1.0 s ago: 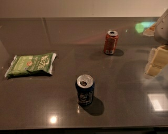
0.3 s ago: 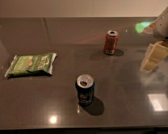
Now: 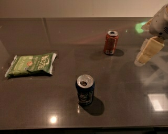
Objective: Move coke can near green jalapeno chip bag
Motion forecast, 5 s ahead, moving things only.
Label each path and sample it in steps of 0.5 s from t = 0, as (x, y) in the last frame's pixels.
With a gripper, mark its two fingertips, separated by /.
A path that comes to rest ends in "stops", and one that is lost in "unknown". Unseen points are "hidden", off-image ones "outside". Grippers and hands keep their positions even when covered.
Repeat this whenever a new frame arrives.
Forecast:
red coke can: (111, 43) (111, 43) (111, 43) (111, 43) (111, 43) (111, 43) (110, 42) (103, 41) (87, 43) (75, 49) (64, 55)
robot gripper: (137, 64)/(142, 28) (129, 58)/(138, 26) (120, 53)/(131, 25) (115, 51)/(124, 28) (110, 49)/(118, 31) (106, 46)/(113, 33) (106, 43)/(110, 36) (99, 42)/(103, 33) (84, 44)/(88, 34) (72, 51)/(75, 39) (61, 57)/(63, 45)

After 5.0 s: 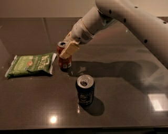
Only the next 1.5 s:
red coke can: (64, 55) (60, 56) (61, 56) (62, 55)
robot gripper: (61, 57)/(63, 45) (56, 58)/(58, 46) (58, 58)/(59, 45) (60, 58)/(61, 45)

